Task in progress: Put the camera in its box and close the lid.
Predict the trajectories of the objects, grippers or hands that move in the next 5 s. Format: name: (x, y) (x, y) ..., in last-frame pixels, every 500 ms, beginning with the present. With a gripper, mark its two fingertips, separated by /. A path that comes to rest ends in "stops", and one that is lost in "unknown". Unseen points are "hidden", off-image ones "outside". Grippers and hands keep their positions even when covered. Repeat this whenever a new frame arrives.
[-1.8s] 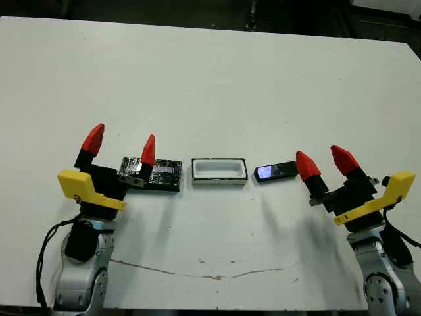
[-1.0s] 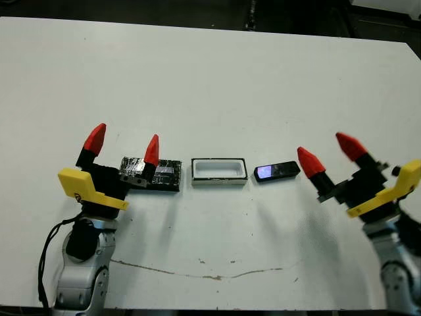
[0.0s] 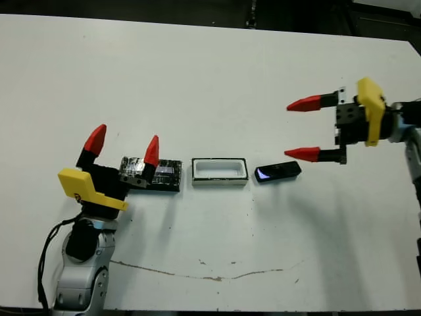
small black camera: (277, 172) (277, 172) (277, 172) (277, 172) (276, 171) (281, 165) (276, 146) (246, 130) (222, 142) (221, 149) (221, 156)
right gripper: (284, 153)/(286, 109) (277, 172)/(274, 133) (271, 188)/(265, 153) (268, 188)/(264, 156) (264, 180)/(263, 161) (269, 172)/(269, 157) (263, 151)/(266, 136) (232, 135)/(237, 119) (208, 147)/(211, 130) (208, 154)/(210, 138) (207, 162)/(209, 146)

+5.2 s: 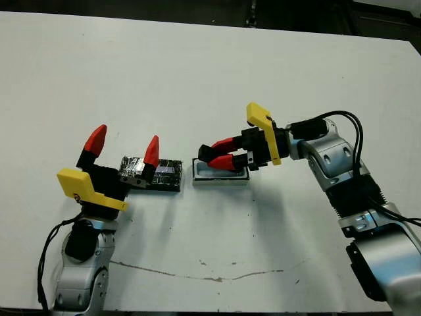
small black camera: (221, 159) (221, 162) (220, 165) stops
left gripper: (105, 124)/(157, 135) (105, 125)/(157, 135) (106, 125)/(157, 136) (106, 125)/(157, 136) (107, 126)/(158, 136) (106, 125)/(158, 136) (100, 107)/(153, 128) (126, 80)/(150, 132) (156, 119)/(153, 167) (162, 136)/(155, 181) (158, 142)/(151, 186)
right gripper: (207, 165)/(209, 149) (209, 170)/(211, 152) (211, 175)/(212, 155) (213, 180)/(214, 158) (224, 178)/(226, 143) (263, 133)/(285, 99) (301, 157)/(323, 150) (318, 153)/(324, 152) (322, 149)/(326, 148) (320, 150)/(324, 149) (318, 151)/(322, 150)

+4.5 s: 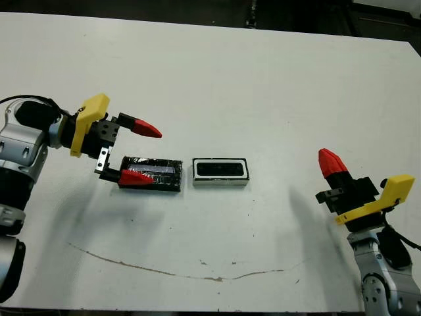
black box lid: (150, 174) (150, 174) (150, 174) (150, 174) (150, 174) (152, 171) (152, 164) (159, 163) (177, 167) (187, 167) (201, 166)
left gripper: (162, 136)/(155, 181) (158, 142)/(151, 186) (155, 147)/(147, 190) (151, 151)/(145, 192) (151, 153)/(148, 192) (147, 157)/(149, 186) (144, 151)/(150, 177) (150, 150)/(157, 176) (169, 154)/(174, 180) (180, 154)/(184, 181) (191, 153)/(198, 181)
right gripper: (320, 150)/(324, 149) (318, 151)/(322, 150) (316, 153)/(320, 151) (316, 153)/(320, 151) (316, 153)/(320, 151) (316, 154)/(319, 152) stops

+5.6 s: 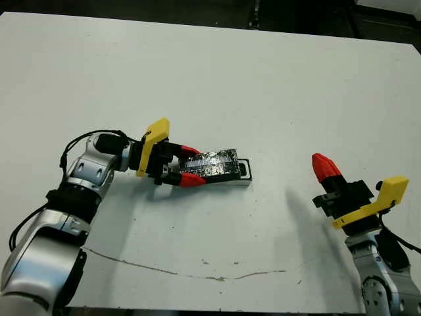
black box lid: (210, 167) (222, 168) (227, 168) (230, 169) (229, 170) (229, 171) (225, 171) (219, 171) stops
left gripper: (201, 154)/(206, 182) (213, 154)/(219, 181) (220, 154)/(226, 184) (226, 155)/(232, 187) (228, 154)/(234, 187) (231, 153)/(236, 188) (225, 154)/(228, 190) (195, 152)/(200, 189) (159, 135)/(171, 168) (168, 113)/(187, 134) (212, 116)/(228, 125)

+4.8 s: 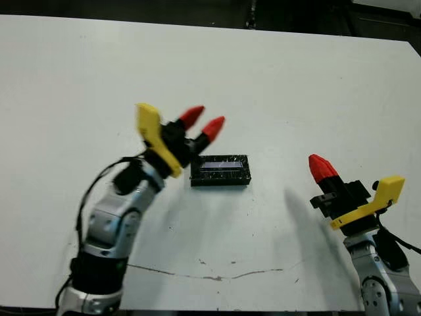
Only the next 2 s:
left gripper: (204, 107)/(224, 117) (225, 131)/(234, 137) (237, 145)/(239, 148) (212, 141)/(214, 143) (135, 103)/(139, 105)
right gripper: (310, 156)/(313, 154) (310, 156)/(313, 154) (310, 156)/(313, 154) (310, 157)/(313, 155) (320, 145)/(324, 144)

